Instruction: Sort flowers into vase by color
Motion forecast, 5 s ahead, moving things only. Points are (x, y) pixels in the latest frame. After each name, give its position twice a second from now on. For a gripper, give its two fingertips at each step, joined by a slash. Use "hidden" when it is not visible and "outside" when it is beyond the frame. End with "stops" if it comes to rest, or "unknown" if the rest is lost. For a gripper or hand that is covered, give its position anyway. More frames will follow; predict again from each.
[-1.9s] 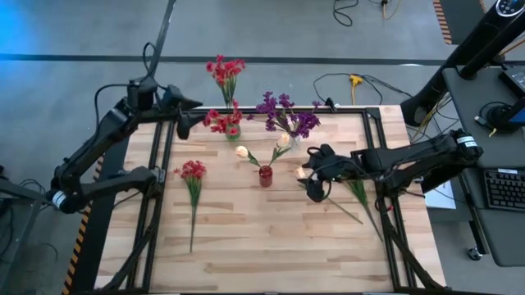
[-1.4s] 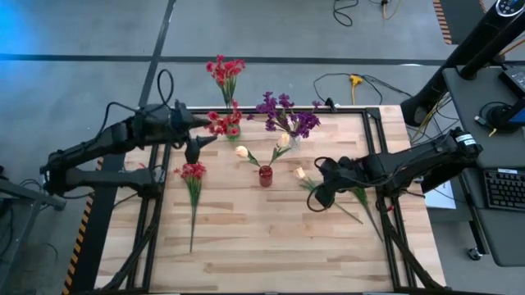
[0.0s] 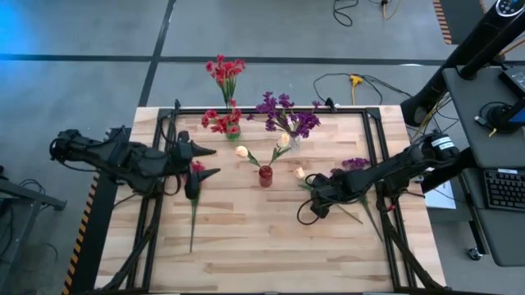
cream tulip: (323, 193) (323, 194) (322, 194) (314, 189) (304, 183) (293, 174) (283, 166) (275, 160) (272, 158) (270, 157) (268, 155)
robot's left gripper: (216, 153)/(220, 169) (218, 166)/(222, 182) (220, 175)/(223, 192) (222, 182)/(225, 198) (223, 184)/(226, 200) (213, 177)/(219, 191) stops
robot's right gripper: (317, 199)/(324, 190) (318, 197)/(321, 193) (319, 195)/(320, 195) (305, 190)/(305, 190) (298, 190)/(298, 190) (280, 185)/(280, 185) (273, 171)/(273, 170) (269, 164)/(269, 164) (267, 164)/(267, 163) stops

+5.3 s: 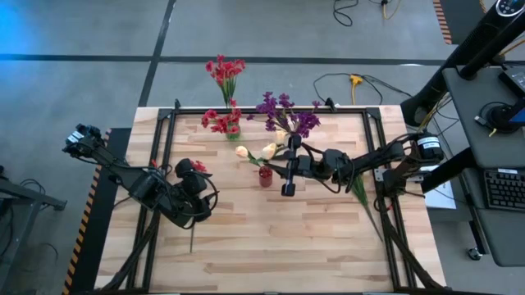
cream tulip: (267, 156) (267, 166) stops
robot's left gripper: (212, 176)/(218, 191) (212, 177)/(218, 191) (212, 178)/(218, 193) (212, 182)/(217, 197) (211, 185)/(217, 199) (215, 186)/(221, 200) (213, 192)/(221, 204) (190, 200)/(201, 208) (191, 201)/(201, 208) (193, 199)/(202, 206) (201, 195)/(209, 204)
robot's right gripper: (264, 162)/(265, 159) (262, 168)/(264, 158) (266, 170)/(268, 157) (272, 174)/(275, 160) (289, 184)/(291, 171) (319, 189)/(325, 182) (339, 198)/(347, 191) (339, 197)/(346, 190) (340, 196)/(348, 189) (350, 189)/(358, 182) (349, 190)/(358, 184)

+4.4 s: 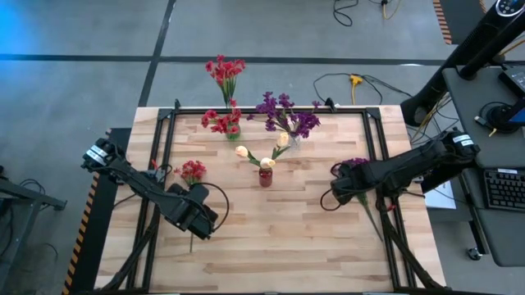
purple flower sprig: (358, 184) (357, 184) (357, 184) (352, 183) (340, 182) (327, 180) (307, 164) (313, 155) (325, 147) (318, 143) (312, 140)
robot's left gripper: (193, 199)/(202, 206) (197, 196)/(205, 204) (215, 181)/(221, 192) (213, 173)/(220, 184) (214, 173)/(220, 184) (214, 173)/(221, 184) (215, 174)/(221, 185) (217, 173)/(224, 184) (220, 166)/(228, 176) (221, 159)/(230, 169) (221, 157)/(230, 167)
robot's right gripper: (348, 188)/(357, 182) (350, 192)/(359, 186) (352, 191)/(361, 185) (349, 194)/(354, 191) (350, 191)/(350, 191) (330, 187)/(330, 187) (309, 178)/(309, 178) (307, 164)/(307, 163) (315, 151)/(315, 150) (314, 143)/(315, 143) (309, 141)/(309, 141)

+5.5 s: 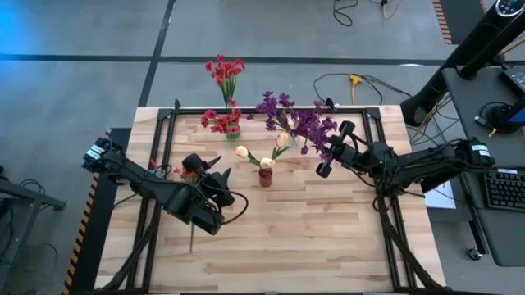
purple flower sprig: (315, 136) (315, 135) (310, 136) (309, 136) (308, 135) (307, 134) (307, 134) (307, 138) (300, 154) (303, 156) (303, 158)

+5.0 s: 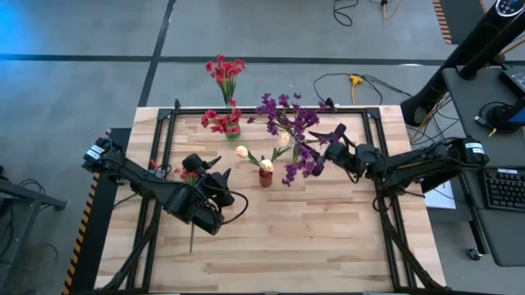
purple flower sprig: (303, 158) (304, 158) (300, 159) (296, 160) (296, 160) (296, 160) (296, 160) (290, 160) (287, 160) (284, 159) (293, 155)
robot's right gripper: (302, 142)/(308, 133) (304, 143)/(310, 133) (303, 147)/(309, 137) (304, 147)/(310, 138) (297, 156)/(302, 146) (296, 157)/(300, 147) (294, 159)/(300, 144) (288, 156)/(293, 144) (289, 152)/(292, 145) (291, 148)/(291, 147) (296, 143)/(296, 143)

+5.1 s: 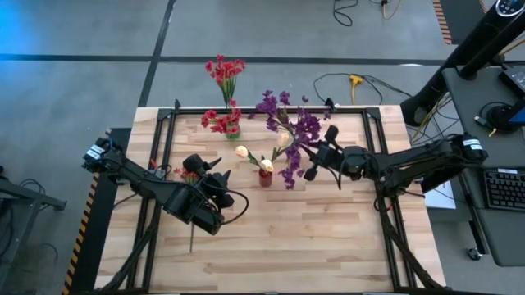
purple flower sprig: (295, 154) (302, 146) (303, 146) (305, 147) (307, 146) (308, 144) (308, 144) (308, 144) (308, 145) (304, 146) (303, 147)
robot's right gripper: (297, 142)/(297, 142) (300, 136)/(301, 136) (301, 136)/(301, 136) (302, 135)/(302, 135) (302, 134)/(302, 134) (303, 134)/(303, 134) (303, 134)/(303, 134) (303, 135)/(303, 135) (303, 136)/(303, 135) (303, 138)/(309, 131) (301, 151)/(307, 140)

